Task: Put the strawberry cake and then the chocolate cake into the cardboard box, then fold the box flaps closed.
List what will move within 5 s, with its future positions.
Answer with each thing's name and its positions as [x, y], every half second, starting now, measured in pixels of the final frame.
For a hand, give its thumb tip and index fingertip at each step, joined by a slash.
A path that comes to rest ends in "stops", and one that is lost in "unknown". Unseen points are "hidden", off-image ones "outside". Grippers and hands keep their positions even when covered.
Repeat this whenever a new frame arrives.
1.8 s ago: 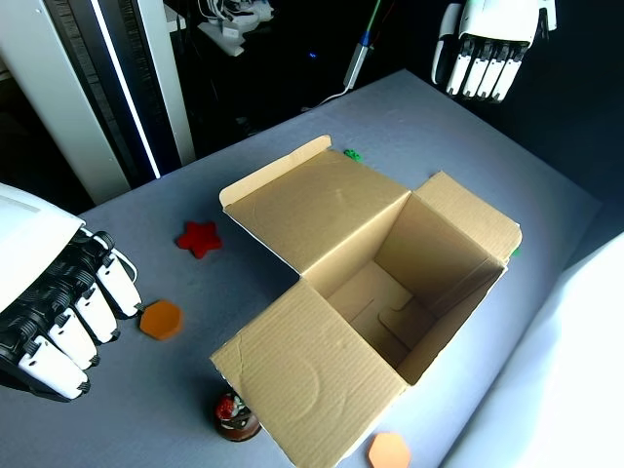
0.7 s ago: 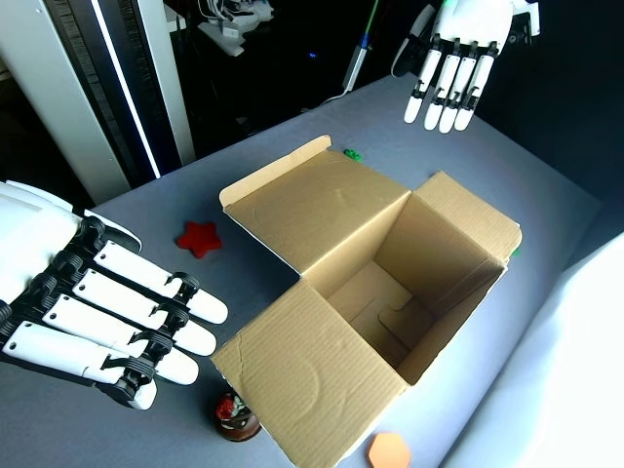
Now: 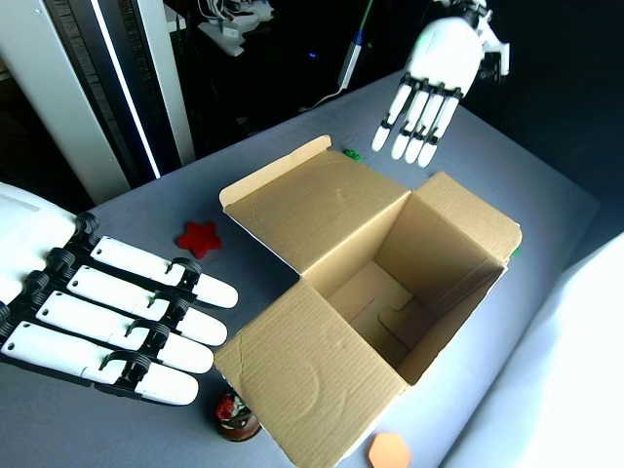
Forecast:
left robot hand: [109, 268]/[237, 299] [109, 269]/[237, 301] [109, 269]/[237, 303] [109, 270]/[237, 304] [109, 270]/[237, 304] [109, 269]/[237, 303] [110, 268]/[238, 301] [111, 267]/[239, 300] [107, 294]/[229, 330] [105, 313]/[226, 349] [103, 331]/[223, 369]
right robot hand: [404, 99]/[375, 150] [410, 138]/[392, 182] [420, 169]/[408, 210] [434, 190]/[425, 229] [441, 203]/[434, 241] [441, 210]/[434, 246] [439, 214]/[433, 247] [435, 205]/[427, 232] [456, 185]/[450, 213] [466, 170]/[458, 198] [475, 154]/[466, 183]

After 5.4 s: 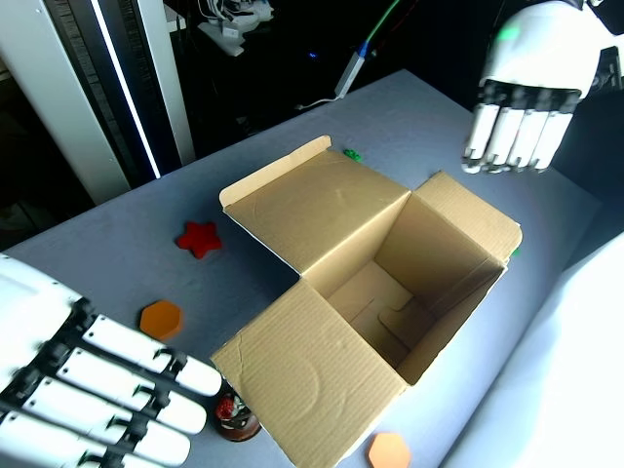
white and red strawberry cake: hidden [467, 166] [435, 212] [430, 226] [404, 273] [378, 320] stops
brown chocolate cake: [238, 415] [238, 415] [238, 415] [238, 415] [238, 415] [238, 415] hidden hidden [222, 402] [210, 408] [221, 404]
left robot hand: [101, 346]/[220, 385] [105, 358]/[217, 398] [105, 355]/[208, 411] [129, 351]/[223, 418] [156, 354]/[244, 423] [183, 358]/[264, 427] [200, 364]/[272, 430] [216, 370]/[279, 433] [215, 377]/[264, 431] [199, 385]/[240, 438] [202, 379]/[248, 432]
right robot hand: [483, 141]/[472, 171] [441, 167]/[420, 198] [409, 207]/[382, 244] [401, 217]/[376, 259] [415, 197]/[404, 264] [429, 176]/[431, 269] [430, 151]/[446, 231] [432, 126]/[461, 194] [402, 115]/[429, 180] [389, 121]/[415, 186] [395, 135]/[428, 195]

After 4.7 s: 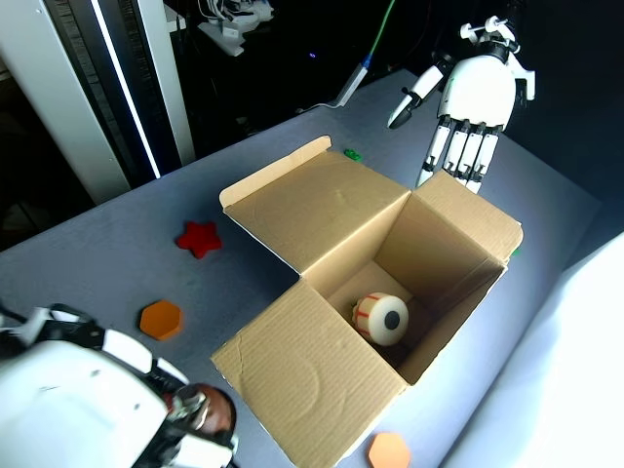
brown chocolate cake: [202, 411] [234, 400] hidden hidden hidden hidden hidden [342, 323] [342, 323] hidden hidden
cardboard box: [359, 292] [359, 292] [359, 292] [359, 292] [359, 292] [358, 292] [357, 294] [355, 295] [356, 294] [366, 274] [369, 271]
left robot hand: [190, 388]/[229, 445] [210, 373]/[261, 424] [321, 281]/[378, 299] [366, 251]/[424, 261] [356, 253]/[443, 270] [320, 258]/[439, 287] [267, 292]/[355, 338] [213, 327]/[272, 389] [229, 298]/[284, 367] [259, 250]/[336, 310] [267, 237]/[352, 289]
right robot hand: [390, 128]/[417, 192] [398, 139]/[436, 197] [400, 146]/[439, 201] [401, 149]/[441, 203] [403, 149]/[445, 202] [403, 151]/[444, 206] [392, 154]/[426, 220] [382, 157]/[409, 233] [375, 170]/[394, 248] [402, 167]/[439, 242] [424, 151]/[465, 217]

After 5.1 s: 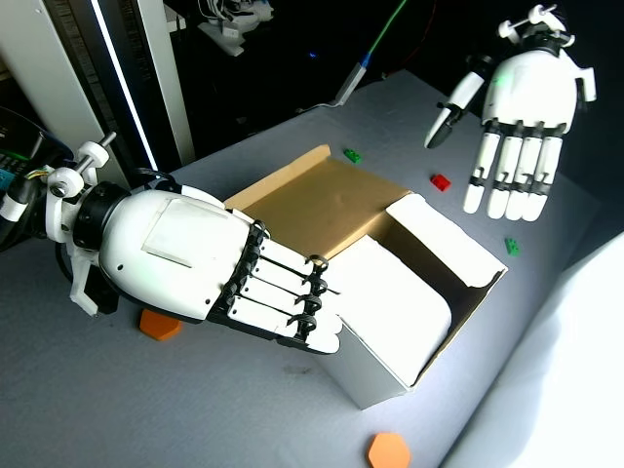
cardboard box: [369, 271] [369, 269] [369, 261] [369, 253] [373, 257] [384, 280] [393, 298] stops
left robot hand: [267, 237]/[353, 287] [250, 266]/[323, 348] [245, 288]/[314, 396] [242, 308]/[310, 441] [241, 319]/[305, 466] [241, 317]/[300, 466] [241, 312]/[295, 461] [238, 295]/[296, 427] [235, 278]/[296, 393] [232, 265]/[289, 361] [228, 268]/[255, 340]
right robot hand: [427, 147]/[469, 212] [382, 138]/[402, 203] [355, 125]/[371, 186] [331, 111]/[349, 167] [327, 116]/[348, 175] [352, 151]/[377, 221] [370, 172]/[397, 251] [360, 143]/[382, 215] [349, 113]/[368, 179] [342, 89]/[357, 145] [351, 83]/[364, 119]

